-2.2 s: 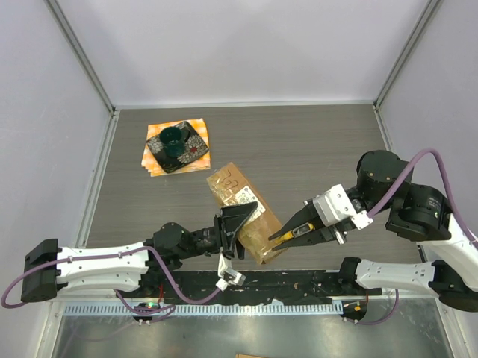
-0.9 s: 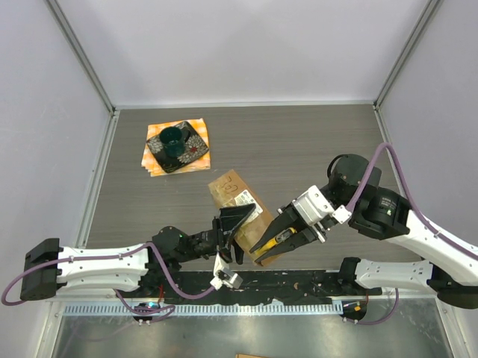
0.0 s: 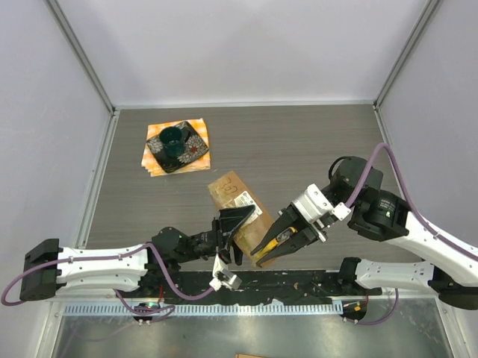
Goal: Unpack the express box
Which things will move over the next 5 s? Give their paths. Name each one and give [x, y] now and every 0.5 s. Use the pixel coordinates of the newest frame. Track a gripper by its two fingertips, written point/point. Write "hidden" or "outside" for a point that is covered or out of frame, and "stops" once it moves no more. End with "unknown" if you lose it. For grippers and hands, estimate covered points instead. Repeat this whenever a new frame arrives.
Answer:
yellow utility knife: [273, 243] [272, 243] [271, 243] [270, 243] [267, 246] [270, 246] [271, 247] [273, 239] [281, 240] [287, 242] [294, 232]
robot's left gripper: [255, 208]/[261, 219] [255, 208]/[261, 219] [254, 209]/[260, 220] [254, 210]/[260, 220] [255, 212]/[260, 222] [253, 213]/[257, 223] [253, 215]/[258, 225] [253, 214]/[256, 223] [250, 215]/[255, 225] [252, 222]/[257, 231] [250, 225]/[255, 232]
robot's right gripper: [256, 261]/[252, 254] [255, 261]/[251, 255] [254, 261]/[250, 255] [252, 261]/[248, 255] [249, 261]/[245, 255] [255, 259]/[251, 253] [255, 258]/[251, 252] [258, 251]/[256, 245] [268, 246]/[266, 240] [274, 252]/[272, 245] [282, 238]/[280, 231]

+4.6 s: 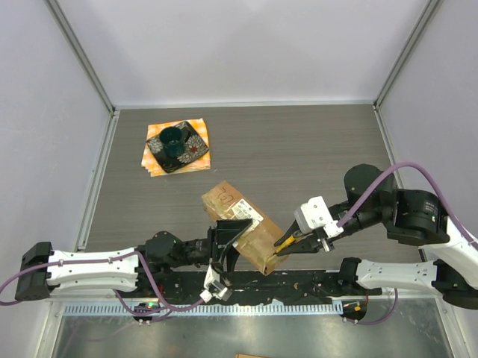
brown cardboard express box: [244, 227] [245, 230] [249, 238] [259, 226] [274, 216] [276, 215] [275, 214] [273, 213] [268, 211] [265, 211] [258, 213]
yellow utility knife: [288, 242] [306, 230] [287, 219] [258, 206] [283, 194] [289, 204] [291, 219] [292, 224] [292, 212] [289, 199] [279, 187]
robot's left gripper: [252, 223]/[257, 231] [253, 233]/[255, 237] [256, 239]/[248, 240] [260, 236]/[241, 236] [268, 214]/[252, 233] [228, 175]/[231, 204] [276, 138]/[279, 162] [261, 185]/[260, 198] [241, 212]/[240, 222] [238, 216]/[237, 224] [232, 189]/[236, 194]
robot's right gripper: [277, 250]/[274, 243] [288, 235]/[286, 228] [257, 223]/[256, 216] [242, 184]/[244, 179] [270, 193]/[272, 190] [291, 192]/[295, 191] [286, 222]/[289, 222] [291, 220]/[295, 220] [291, 212]/[295, 212] [299, 195]/[303, 195] [279, 185]/[283, 185]

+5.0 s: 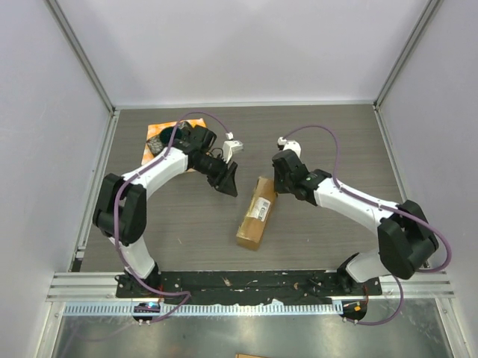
brown cardboard express box: [257, 213] [255, 216] [256, 216] [260, 216] [272, 216] [279, 216] [279, 216] [278, 216] [276, 214] stops
yellow utility knife: [279, 186] [274, 197] [273, 210] [275, 222] [289, 226] [293, 227] [272, 224] [268, 225] [267, 232] [264, 231] [260, 227]
robot's left gripper: [233, 189]/[237, 194] [227, 208]/[230, 214] [236, 213]/[238, 218] [241, 218]/[243, 222] [257, 226]/[259, 230] [274, 216]/[276, 220] [275, 215]/[278, 224] [274, 213]/[273, 224] [274, 210]/[273, 217] [272, 197]/[270, 207] [259, 199]/[256, 208]
robot's right gripper: [276, 185]/[279, 185] [272, 197]/[276, 196] [262, 212]/[265, 212] [265, 219]/[269, 218] [280, 221]/[284, 221] [291, 222]/[295, 222] [263, 229]/[266, 226] [263, 226]/[266, 222] [262, 229]/[263, 225] [260, 227]/[262, 223] [249, 231]/[251, 227]

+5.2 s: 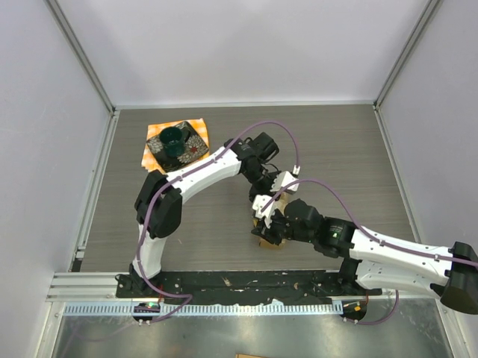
brown cardboard express box: [274, 213] [273, 213] [272, 213] [261, 210] [257, 209] stops
yellow utility knife: [258, 225] [262, 223] [265, 222] [264, 225] [259, 227] [244, 238] [232, 226] [229, 222] [234, 225] stops
robot's left gripper: [274, 199]/[270, 210] [287, 202]/[287, 218] [294, 231]/[292, 247] [273, 240]/[268, 255] [277, 229]/[273, 248] [254, 169]/[264, 190] [250, 180]/[259, 200] [248, 189]/[256, 208] stops
robot's right gripper: [253, 231]/[254, 227] [259, 230]/[261, 226] [256, 229]/[257, 224] [254, 234]/[255, 229] [250, 237]/[251, 232] [234, 246]/[235, 241] [223, 226]/[224, 222] [218, 221]/[220, 217] [224, 228]/[226, 223] stops

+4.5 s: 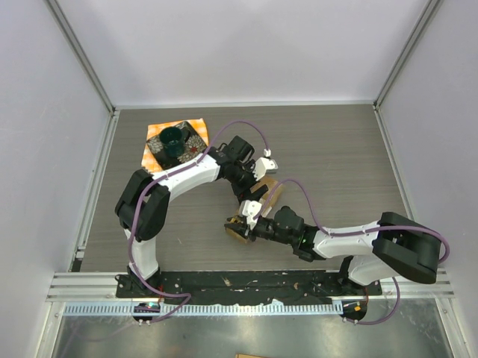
brown cardboard express box: [255, 209] [255, 209] [255, 209] [255, 209] [255, 209] [256, 211] [257, 212] [258, 214] [257, 216] stops
yellow utility knife: [236, 222] [236, 223] [236, 222] [236, 221] [238, 222] [244, 225] [248, 227] [251, 228] [248, 231] [245, 234] [248, 236]
robot's left gripper: [249, 191]/[256, 208] [250, 191]/[256, 209] [250, 191]/[256, 209] [250, 192]/[256, 209] [250, 192]/[256, 208] [252, 196]/[256, 207] [252, 196]/[255, 206] [253, 198]/[255, 208] [253, 199]/[254, 208] [251, 201]/[251, 209] [250, 202]/[251, 210]
robot's right gripper: [225, 224]/[227, 220] [224, 226]/[225, 222] [225, 225]/[226, 221] [226, 224]/[227, 220] [227, 225]/[228, 221] [237, 230]/[238, 226] [238, 231]/[239, 227] [242, 234]/[244, 230] [237, 233]/[238, 230] [237, 239]/[240, 235] [239, 241]/[242, 237]

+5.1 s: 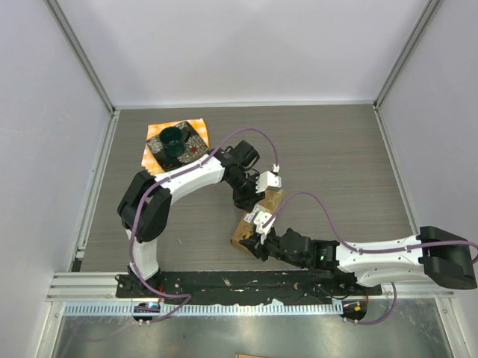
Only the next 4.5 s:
brown cardboard express box: [258, 219] [258, 221] [253, 222] [246, 220] [239, 217] [242, 221] [242, 221] [242, 221] [241, 219] [237, 215]
yellow utility knife: [249, 236] [250, 238] [241, 236] [234, 235] [230, 234] [227, 233] [227, 233] [227, 233] [230, 234] [235, 233]
robot's left gripper: [250, 203]/[250, 211] [250, 205]/[249, 212] [248, 207]/[246, 214] [240, 205]/[239, 210] [235, 191]/[238, 211] [237, 194]/[243, 216] [244, 203]/[247, 228] [251, 205]/[254, 230] [251, 204]/[254, 230] [254, 203]/[254, 215]
robot's right gripper: [240, 242]/[242, 238] [242, 245]/[244, 242] [232, 246]/[234, 242] [225, 242]/[227, 238] [222, 241]/[224, 237] [219, 239]/[221, 235] [219, 239]/[221, 236] [220, 238]/[222, 235] [222, 240]/[224, 236] [228, 238]/[230, 235]

